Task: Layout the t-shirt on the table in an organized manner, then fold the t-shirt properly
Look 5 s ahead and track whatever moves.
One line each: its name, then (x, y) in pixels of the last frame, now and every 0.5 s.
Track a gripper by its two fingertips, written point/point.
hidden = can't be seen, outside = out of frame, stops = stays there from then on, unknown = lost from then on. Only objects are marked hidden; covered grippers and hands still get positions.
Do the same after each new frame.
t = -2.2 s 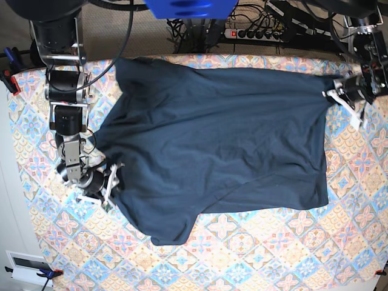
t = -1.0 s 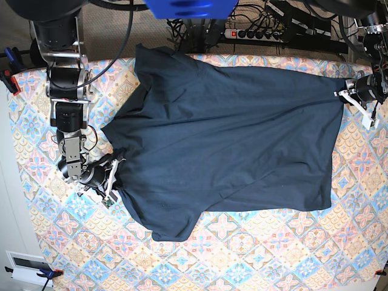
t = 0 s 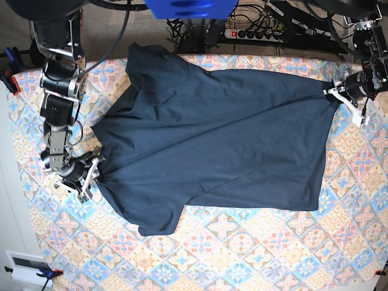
dark blue t-shirt: (208, 141) (187, 136) (187, 136) (186, 136) (200, 138) (214, 140) (228, 142) (230, 142) (231, 143) (223, 146) (209, 150)
robot's left gripper: (331, 94)/(328, 94) (326, 98)/(314, 99) (331, 154)/(313, 159) (289, 176)/(269, 177) (291, 180)/(290, 180) (345, 163)/(344, 164) (347, 159)/(339, 163) (345, 154)/(338, 159) (350, 153)/(342, 158) (355, 151)/(347, 156) (360, 150)/(353, 156)
robot's right gripper: (98, 175)/(87, 181) (73, 149)/(64, 152) (71, 141)/(59, 146) (73, 116)/(62, 122) (75, 115)/(64, 122) (84, 118)/(72, 124) (124, 126)/(114, 135) (137, 140)/(128, 149) (129, 152)/(124, 156) (120, 162)/(115, 165) (84, 180)/(73, 184)

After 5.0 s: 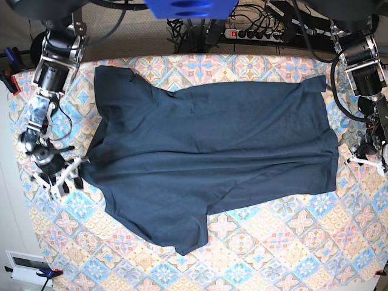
robot's left gripper: (360, 150)/(353, 156) (341, 124)/(334, 127) (327, 86)/(320, 90) (315, 76)/(307, 78) (313, 75)/(312, 75) (322, 73)/(321, 73) (322, 74)/(321, 74) (325, 80)/(324, 80) stops
robot's right gripper: (84, 180)/(73, 184) (76, 128)/(65, 134) (84, 105)/(73, 111) (87, 88)/(75, 94) (94, 89)/(82, 96) (103, 92)/(92, 98) (118, 82)/(107, 88) (111, 84)/(110, 84) (87, 83)/(87, 83) (91, 75)/(82, 78) (96, 88)/(85, 93)

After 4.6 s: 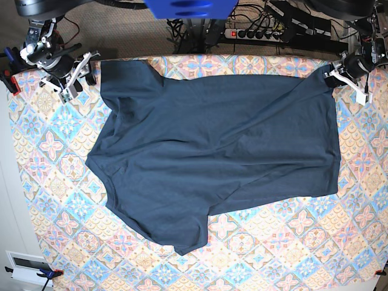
robot's left gripper: (327, 80)/(327, 80) (327, 80)/(327, 80) (327, 80)/(327, 80) (327, 80)/(327, 80) (331, 77)/(331, 77) (328, 66)/(328, 66) (338, 57)/(318, 63) (325, 49)/(304, 54) (329, 56)/(308, 61) (336, 72)/(335, 73) (335, 72)/(334, 72)
robot's right gripper: (92, 76)/(81, 81) (98, 90)/(87, 95) (109, 81)/(98, 85) (111, 78)/(111, 79) (85, 85)/(85, 85) (93, 74)/(93, 74) (100, 82)/(100, 83) (100, 84)/(99, 84) (100, 84)/(99, 84) (102, 83)/(100, 84) (123, 69)/(114, 75)

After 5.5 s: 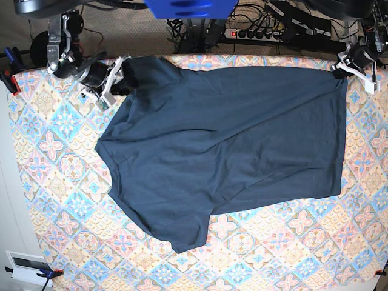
dark blue t-shirt: (221, 144) (221, 144) (219, 143) (222, 145) (222, 153) (221, 164) stops
robot's left gripper: (335, 72)/(334, 72) (335, 72)/(334, 73) (332, 72)/(331, 72) (347, 74)/(346, 75) (348, 81)/(347, 81) (355, 123)/(354, 123) (343, 135)/(342, 136) (342, 137)/(340, 139) (351, 119)/(339, 129) (335, 117)/(324, 128) (322, 132)/(322, 132)
robot's right gripper: (135, 78)/(127, 84) (134, 73)/(134, 73) (116, 70)/(115, 70) (120, 77)/(119, 77) (120, 105)/(119, 106) (130, 124)/(129, 124) (126, 133)/(126, 133) (125, 138)/(124, 139) (129, 122)/(120, 126) (130, 121)/(121, 126) (124, 107)/(115, 111)

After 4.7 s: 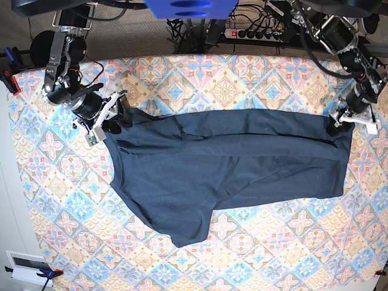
dark blue t-shirt: (221, 165) (221, 165) (221, 165) (222, 165) (226, 164) (228, 147) (229, 135) (229, 129) (229, 123) stops
robot's left gripper: (337, 119)/(326, 131) (323, 131)/(323, 132) (323, 129)/(323, 130) (323, 129)/(323, 129) (326, 128)/(326, 129) (340, 118)/(339, 118) (340, 100)/(339, 100) (339, 76)/(334, 78) (371, 84)/(360, 93) (370, 150)/(356, 159) (353, 147)/(339, 155)
robot's right gripper: (130, 119)/(120, 124) (116, 106)/(107, 109) (118, 111)/(109, 113) (120, 123)/(113, 124) (117, 126)/(116, 127) (107, 112)/(106, 113) (96, 78)/(95, 79) (90, 74)/(89, 74) (92, 85)/(86, 86) (100, 125)/(94, 127) (98, 134)/(92, 137)

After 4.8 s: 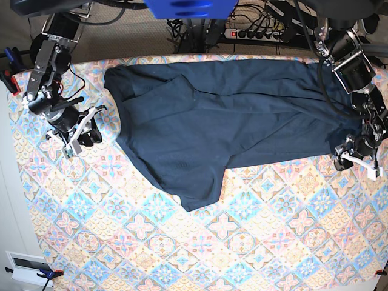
dark blue t-shirt: (229, 121) (229, 121) (229, 121) (229, 122) (229, 122) (229, 122) (229, 122) (228, 124) (217, 138) (212, 133) (211, 125)
robot's left gripper: (353, 154)/(338, 161) (363, 153)/(349, 161) (358, 144)/(346, 154) (334, 156)/(334, 156) (331, 162)/(331, 163) (331, 163)/(330, 163) (331, 162)/(330, 163) (331, 163)/(330, 163) (332, 172)/(331, 173) (349, 164)/(348, 164) (349, 140)/(348, 141)
robot's right gripper: (99, 133)/(92, 136) (98, 135)/(91, 138) (98, 135)/(92, 138) (105, 156)/(98, 160) (127, 166)/(121, 171) (140, 157)/(129, 168) (151, 160)/(140, 171) (148, 163)/(148, 163) (124, 183)/(123, 184) (120, 176)/(120, 176) (107, 146)/(107, 147)

